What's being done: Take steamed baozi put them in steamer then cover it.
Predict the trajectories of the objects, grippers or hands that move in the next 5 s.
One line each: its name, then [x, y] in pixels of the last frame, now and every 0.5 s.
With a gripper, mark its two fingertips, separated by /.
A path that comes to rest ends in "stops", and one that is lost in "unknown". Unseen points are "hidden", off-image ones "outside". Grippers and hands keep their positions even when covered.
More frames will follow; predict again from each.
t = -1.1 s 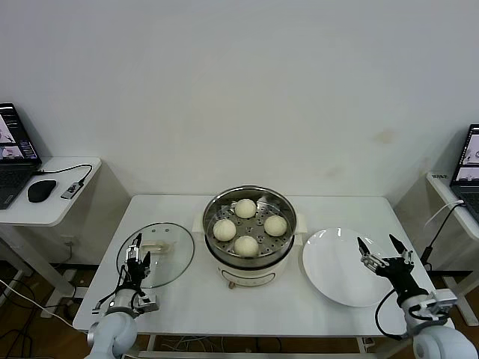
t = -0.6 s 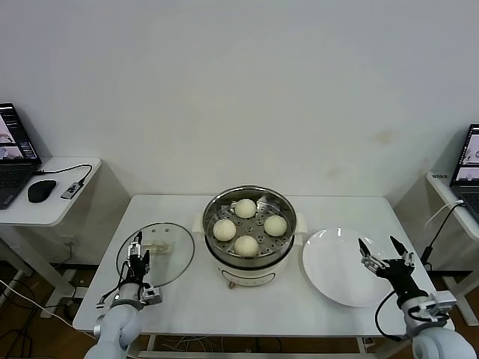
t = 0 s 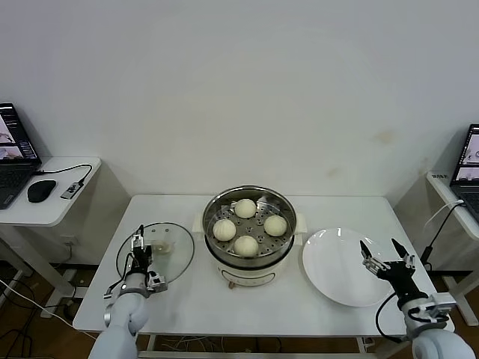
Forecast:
glass lid with white handle: [156, 255] [156, 255] [154, 255] [152, 255] [142, 252] [130, 248] [134, 240] [166, 226] [201, 215] [228, 212] [250, 215]
robot's left gripper: [145, 224]/[152, 242] [142, 221]/[151, 238] [144, 228]/[148, 236] [146, 234]/[147, 235] [133, 234]/[134, 236] [115, 229]/[116, 231] [118, 213]/[119, 215] [152, 199]/[153, 201] [187, 184]/[188, 186] [226, 182]/[226, 184] [242, 184]/[243, 186]
robot's right gripper: [392, 241]/[362, 242] [393, 243]/[364, 243] [394, 244]/[364, 245] [393, 245]/[363, 246] [393, 240]/[363, 241] [395, 242]/[365, 243] [397, 248]/[366, 249] [396, 252]/[365, 252] [396, 258]/[365, 256] [399, 259]/[369, 257] [402, 259]/[371, 257]

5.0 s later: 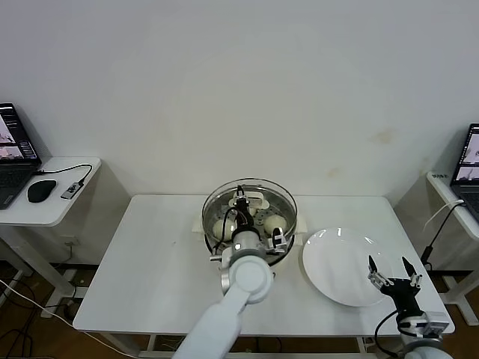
robot's left gripper: [242, 184]/[243, 186] [244, 189]/[244, 192] [244, 191]/[244, 193] [245, 193]/[245, 195] [246, 194]/[246, 196] [250, 193]/[251, 203] [251, 191]/[255, 213] [232, 190]/[243, 212] [163, 219]/[192, 233] [143, 256]/[176, 261] [139, 270]/[173, 274]
robot's right gripper: [402, 259]/[371, 257] [403, 259]/[372, 257] [404, 259]/[373, 256] [404, 258]/[373, 256] [406, 258]/[374, 256] [407, 258]/[375, 256] [408, 258]/[377, 255] [400, 258]/[369, 255] [386, 266]/[356, 265] [377, 276]/[347, 275] [376, 280]/[345, 279]

